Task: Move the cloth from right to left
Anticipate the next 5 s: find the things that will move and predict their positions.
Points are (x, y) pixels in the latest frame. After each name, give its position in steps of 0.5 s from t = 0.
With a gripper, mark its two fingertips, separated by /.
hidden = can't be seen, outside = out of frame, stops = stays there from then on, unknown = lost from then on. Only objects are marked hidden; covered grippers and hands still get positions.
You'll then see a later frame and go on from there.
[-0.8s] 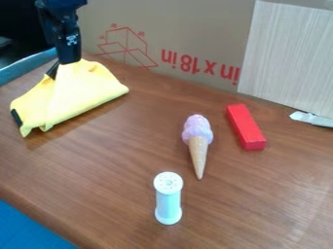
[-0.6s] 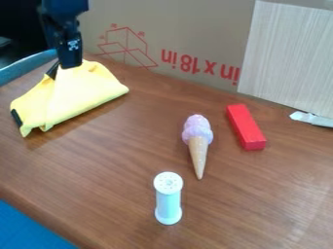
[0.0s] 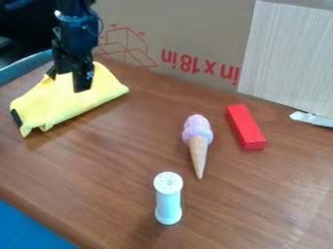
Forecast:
yellow cloth: (68, 96) (68, 97) (68, 98) (93, 104) (127, 111) (145, 117) (120, 135) (102, 141) (100, 136) (107, 125) (127, 114)
toy ice cream cone: (198, 142) (198, 142) (198, 142) (198, 142) (198, 142) (198, 142) (197, 148) stops
black robot gripper: (63, 72)/(82, 91) (69, 86)/(89, 100) (71, 89)/(91, 103) (96, 97)/(116, 110) (130, 104)/(150, 117) (148, 110)/(168, 124) (123, 127)/(142, 146) (100, 134)/(118, 155) (102, 127)/(120, 146) (110, 115)/(129, 133) (129, 102)/(148, 119)

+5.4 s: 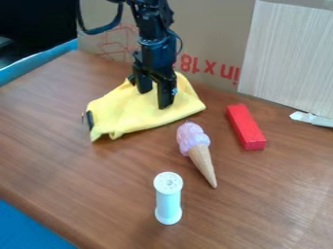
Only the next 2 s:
yellow cloth: (144, 106) (128, 116) (110, 127) (91, 140) (79, 148)
black robot gripper: (145, 92)/(165, 107) (130, 105)/(149, 122) (113, 118)/(133, 135) (96, 130)/(116, 148) (86, 137)/(106, 155)

